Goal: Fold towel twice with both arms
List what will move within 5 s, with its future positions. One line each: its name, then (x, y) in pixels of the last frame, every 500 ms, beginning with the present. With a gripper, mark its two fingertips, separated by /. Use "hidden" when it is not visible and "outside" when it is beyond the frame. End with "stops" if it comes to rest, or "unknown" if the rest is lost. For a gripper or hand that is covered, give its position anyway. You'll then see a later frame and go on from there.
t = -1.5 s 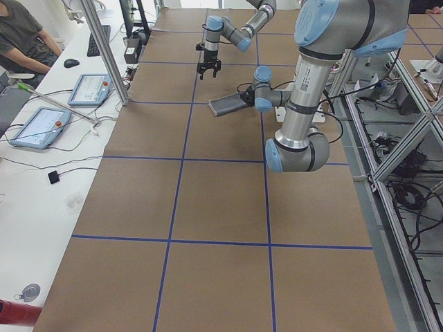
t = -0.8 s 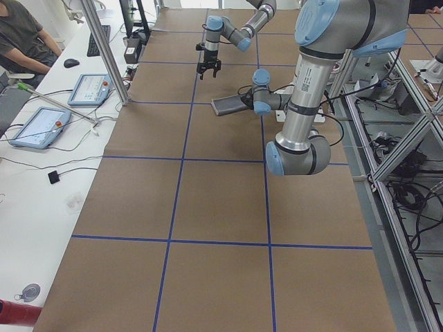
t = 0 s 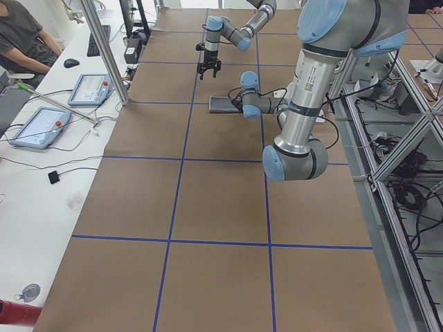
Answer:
grey towel: (226, 104) (222, 105) (219, 105) (216, 105) (214, 104) stops
robot's left gripper: (250, 105)/(250, 105) (243, 105)/(243, 105) (237, 104)/(237, 103) (227, 98)/(227, 98) (215, 99)/(215, 99) (210, 94)/(210, 94) (208, 90)/(208, 90) (203, 90)/(203, 90) (200, 92)/(200, 92) (199, 95)/(194, 90) (201, 97)/(190, 86)

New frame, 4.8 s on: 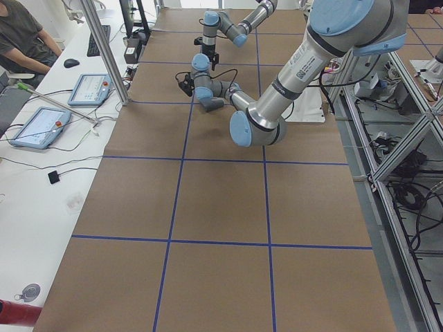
robot's left gripper: (199, 96)/(190, 87) (203, 99)/(192, 88) (207, 104)/(197, 93) (207, 106)/(197, 96) (204, 99)/(193, 88) (200, 98)/(188, 86) (196, 103)/(184, 90) stops
robot's right gripper: (201, 73)/(212, 71) (201, 74)/(213, 72) (201, 74)/(213, 72) (201, 75)/(213, 72) (203, 78)/(214, 75) (209, 87)/(219, 84) (217, 95)/(223, 90) (218, 96)/(220, 92) (216, 96)/(218, 94) (213, 96)/(215, 93) (211, 97)/(212, 95)

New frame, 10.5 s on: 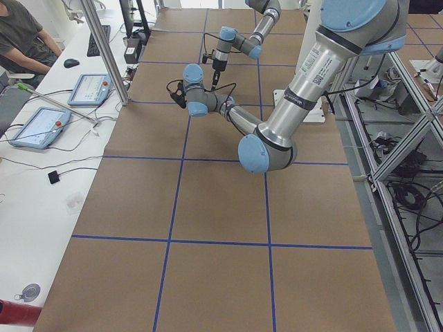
robot's left gripper: (196, 105)/(184, 93) (196, 105)/(184, 93) (196, 104)/(184, 92) (196, 104)/(184, 92) (196, 104)/(184, 92) (198, 102)/(187, 90) (204, 90)/(194, 77) (210, 89)/(203, 75) (211, 95)/(205, 80) (208, 95)/(203, 81) (208, 99)/(202, 85)
robot's right gripper: (213, 90)/(213, 90) (214, 90)/(214, 90) (214, 90)/(214, 90) (215, 88)/(215, 87) (217, 87)/(217, 87) (221, 84)/(222, 81) (215, 66)/(217, 62) (210, 59)/(213, 55) stops

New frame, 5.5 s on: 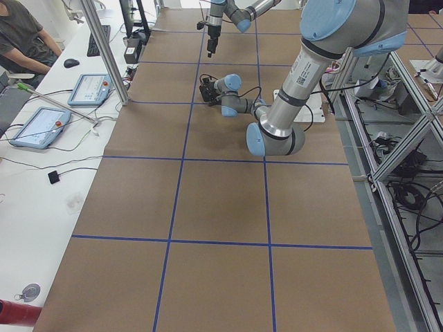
robot's left gripper: (208, 100)/(203, 85) (208, 99)/(203, 85) (209, 100)/(203, 85) (210, 97)/(205, 83) (213, 95)/(207, 80) (213, 98)/(208, 84) (214, 94)/(208, 80) (206, 100)/(200, 85) (188, 135)/(186, 118) (171, 166)/(176, 149) (181, 183)/(189, 164)
robot's right gripper: (210, 57)/(213, 54) (210, 57)/(213, 54) (210, 57)/(213, 54) (210, 57)/(213, 54) (210, 58)/(214, 54) (210, 58)/(214, 54) (210, 57)/(213, 53) (207, 50)/(211, 47) (203, 38)/(205, 33) (204, 26)/(204, 19) (207, 14)/(206, 8)

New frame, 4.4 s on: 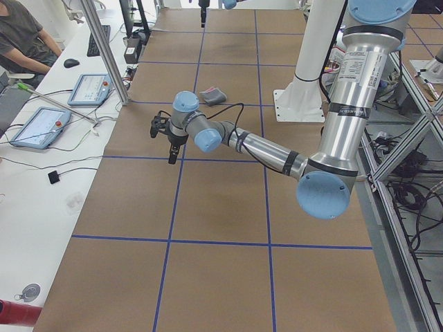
robot's left gripper: (172, 162)/(176, 145) (179, 179)/(186, 161) (195, 205)/(201, 182) (202, 213)/(206, 189) (200, 213)/(205, 189) (203, 217)/(207, 193) (206, 225)/(208, 201) (210, 229)/(211, 204) (214, 232)/(215, 207) stops
robot's right gripper: (203, 28)/(203, 21) (206, 16)/(205, 9) (214, 11)/(212, 6) (220, 12)/(219, 7) stops

